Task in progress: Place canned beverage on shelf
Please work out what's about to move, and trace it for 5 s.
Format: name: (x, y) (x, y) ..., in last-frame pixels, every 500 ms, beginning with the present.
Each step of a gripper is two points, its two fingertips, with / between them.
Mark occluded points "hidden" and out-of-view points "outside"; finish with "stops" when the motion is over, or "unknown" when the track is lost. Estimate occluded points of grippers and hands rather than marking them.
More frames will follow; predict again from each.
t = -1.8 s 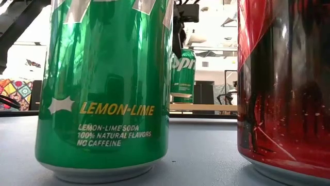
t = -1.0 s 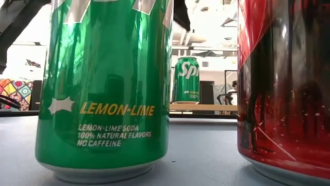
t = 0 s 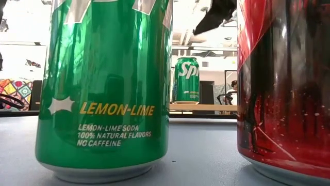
green Sprite can: (106, 87) (106, 87) (106, 87) (106, 87) (106, 87) (106, 87) (106, 87) (106, 87) (106, 87) (110, 85) (118, 73)
right gripper: (193, 32)/(195, 35) (189, 46)/(191, 49) (189, 36)/(191, 38) (190, 19)/(193, 20) (191, 2)/(194, 3) outside outside outside outside outside outside

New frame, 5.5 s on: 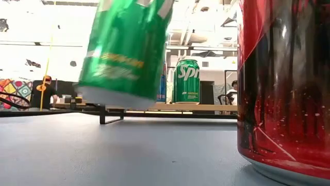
green Sprite can: (127, 48) (160, 49) (192, 50) (193, 66) (190, 76) stops
left gripper: outside outside (202, 23)/(187, 29) (199, 40)/(183, 44) (199, 52)/(182, 52) (198, 53)/(183, 53) (197, 54)/(182, 53) (196, 54)/(181, 53) (195, 53)/(182, 53) (196, 36)/(188, 39) (193, 13)/(183, 9)

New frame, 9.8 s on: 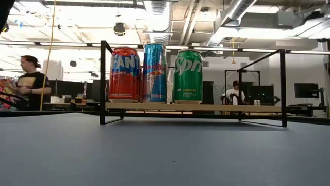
red Coca-Cola can: hidden (231, 7) (211, 21) (217, 50) (218, 70) (214, 79) (210, 85) stops
left gripper: outside outside (208, 2)/(200, 7) (213, 34)/(206, 38) (214, 54)/(207, 57) (211, 64)/(204, 65) (210, 72)/(203, 71) (210, 71)/(203, 71) (210, 64)/(202, 63) (193, 19)/(186, 17) outside
right gripper: outside outside (250, 9)/(265, 19) (249, 13)/(264, 20) (250, 13)/(264, 21) (250, 13)/(264, 21) (250, 13)/(263, 21) (251, 14)/(263, 21) (249, 18)/(261, 22) (229, 25)/(233, 28) (210, 45)/(216, 46)

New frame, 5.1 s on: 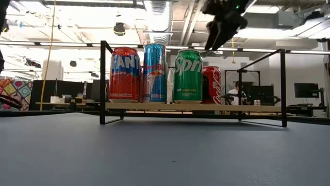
right gripper: (206, 50)/(214, 50) (204, 65)/(213, 67) (207, 69)/(213, 72) (206, 64)/(209, 66) (201, 53)/(206, 53) (202, 56)/(213, 55) (203, 58)/(214, 58) (200, 67)/(210, 71) (202, 71)/(211, 75) (206, 70)/(210, 73) (212, 70)/(210, 73)

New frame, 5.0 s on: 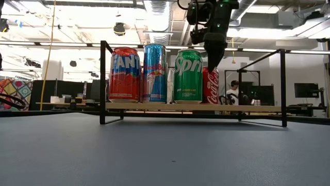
right gripper: (212, 70)/(210, 73) (212, 64)/(212, 66) (212, 57)/(214, 60) outside outside outside outside outside outside outside outside

